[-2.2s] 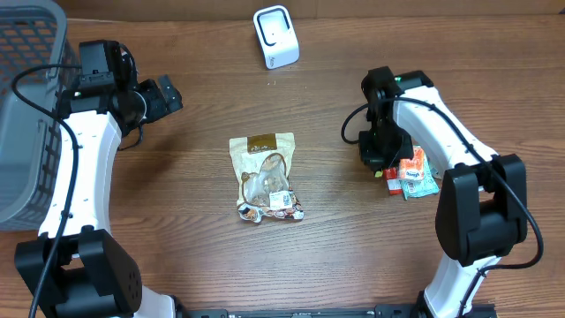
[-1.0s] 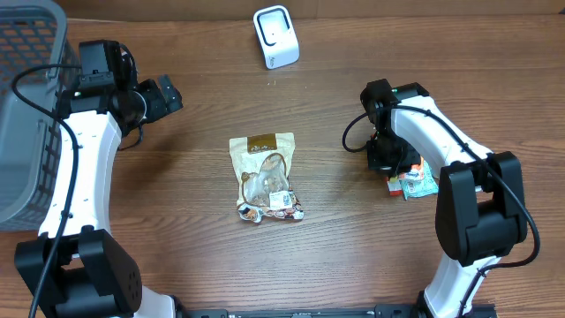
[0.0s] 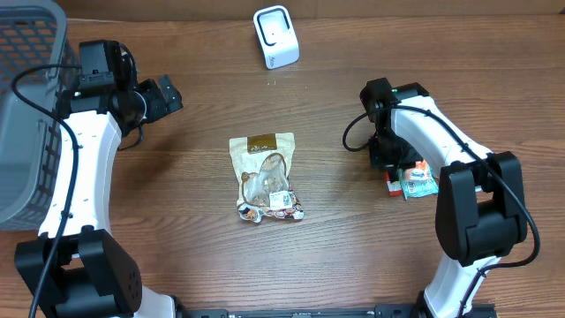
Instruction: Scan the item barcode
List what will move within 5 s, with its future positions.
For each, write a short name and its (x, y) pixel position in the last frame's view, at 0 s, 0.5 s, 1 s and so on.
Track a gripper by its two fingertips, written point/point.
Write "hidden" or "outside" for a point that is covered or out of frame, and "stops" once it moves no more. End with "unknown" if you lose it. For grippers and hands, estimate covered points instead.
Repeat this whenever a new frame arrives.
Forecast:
beige and brown snack pouch: (265, 177) (265, 177) (265, 177) (265, 177) (260, 180) (242, 186) (242, 186) (242, 186) (251, 183) (271, 173) (282, 167)
robot's right gripper: (393, 170)/(403, 169) (400, 163)/(409, 161) (338, 122)/(353, 123) (293, 150)/(307, 150) (281, 200)/(295, 201) (242, 215)/(257, 214) (235, 157)/(251, 153) (250, 168)/(266, 163) (264, 177)/(282, 171) (297, 161)/(316, 162) (299, 148)/(322, 148)

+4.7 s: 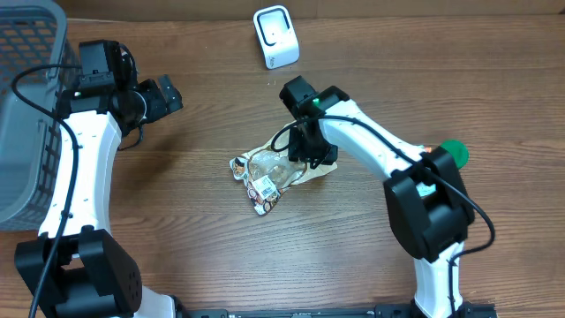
robot's left gripper: (139, 120)/(177, 100) (139, 120)/(177, 100) (138, 110)/(175, 90) (172, 150)/(202, 127) (220, 170)/(245, 160) (233, 183)/(259, 174) (237, 185)/(262, 175) (242, 183)/(265, 175) (241, 176)/(263, 172) (241, 171)/(263, 167) (237, 169)/(260, 165)
robot's right gripper: (298, 159)/(317, 160) (299, 148)/(323, 147) (297, 149)/(327, 146) (298, 149)/(330, 146) (298, 149)/(330, 145) (296, 146)/(329, 143) (295, 144)/(327, 141) (295, 145)/(328, 141) (296, 156)/(328, 153) (290, 173)/(319, 172) (277, 181)/(304, 183)

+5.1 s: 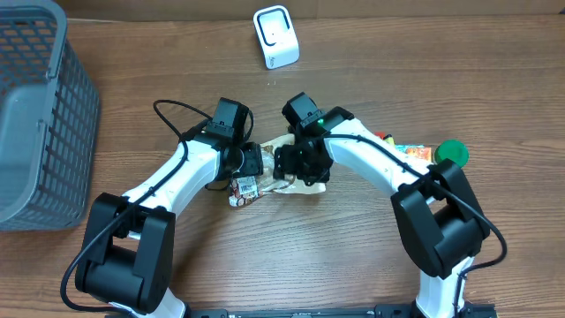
beige and brown snack pouch: (278, 170) (286, 174) (286, 174) (278, 173) (268, 171) (262, 170) (262, 170) (262, 170) (260, 170) (257, 170) (254, 170)
robot's left gripper: (236, 169)/(260, 164) (225, 171)/(251, 164) (230, 185)/(256, 177) (228, 184)/(255, 177) (219, 169)/(247, 163) (217, 165)/(246, 160) (219, 166)/(242, 162) (223, 166)/(239, 163) (222, 166)/(240, 163) stops
robot's right gripper: (275, 176)/(303, 178) (281, 149)/(312, 149) (290, 161)/(322, 160) (281, 174)/(317, 176) (257, 180)/(289, 185) (268, 159)/(300, 163) (267, 163)/(300, 166) (267, 167)/(300, 170) (267, 169)/(299, 171) (269, 175)/(283, 176) (274, 173)/(280, 174)

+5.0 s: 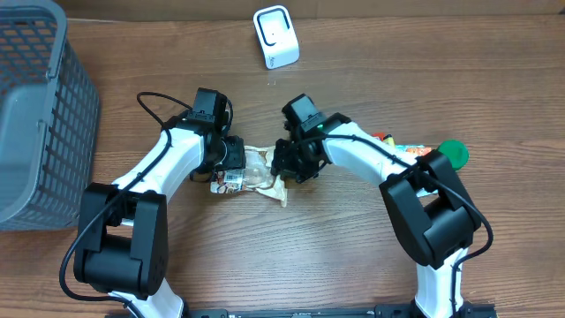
beige and brown snack pouch: (254, 170) (258, 157) (261, 143) (264, 132) hidden hidden hidden (293, 1) (295, 1) (295, 0) (289, 0)
robot's left gripper: (220, 164)/(242, 160) (214, 160)/(249, 154) (205, 130)/(245, 122) (142, 109)/(185, 96) (110, 117)/(155, 109) stops
robot's right gripper: (274, 173)/(280, 174) (273, 170)/(275, 171) (271, 163)/(272, 163) (293, 126)/(295, 126) (309, 105)/(310, 105) outside outside outside (305, 0)/outside outside outside

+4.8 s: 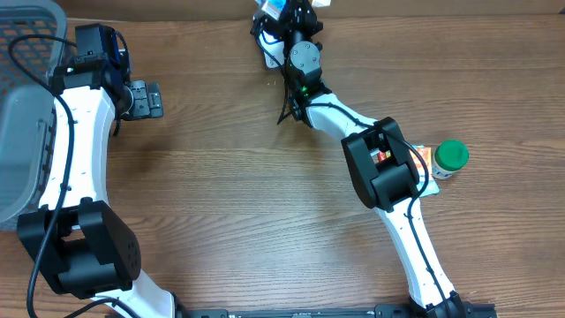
beige and brown snack pouch: (290, 0) (287, 0) (284, 3) (290, 5) (296, 7) (320, 64) (317, 148) (355, 149) (355, 155) (355, 161) (355, 161)
robot's right gripper: outside outside (290, 0)/outside (293, 1)/(294, 0) (304, 1)/outside (328, 69)/(329, 68) (340, 136)/(342, 136) (371, 149)/(373, 150) (367, 152)/(379, 158) (360, 147)/(374, 155) (359, 137)/(369, 140)

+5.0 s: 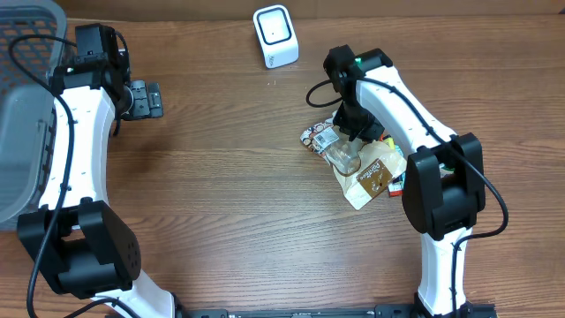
beige and brown snack pouch: (355, 161) (362, 175) (361, 176) (347, 172) (344, 170) (344, 170) (351, 178) (356, 182) stops
robot's right gripper: (359, 137)/(369, 140) (376, 173)/(376, 173) (378, 165)/(378, 165) (353, 153)/(392, 155) (371, 160)/(384, 160) (334, 134)/(334, 134) (332, 156)/(332, 156) (345, 149)/(350, 149) (328, 142)/(367, 143) stops

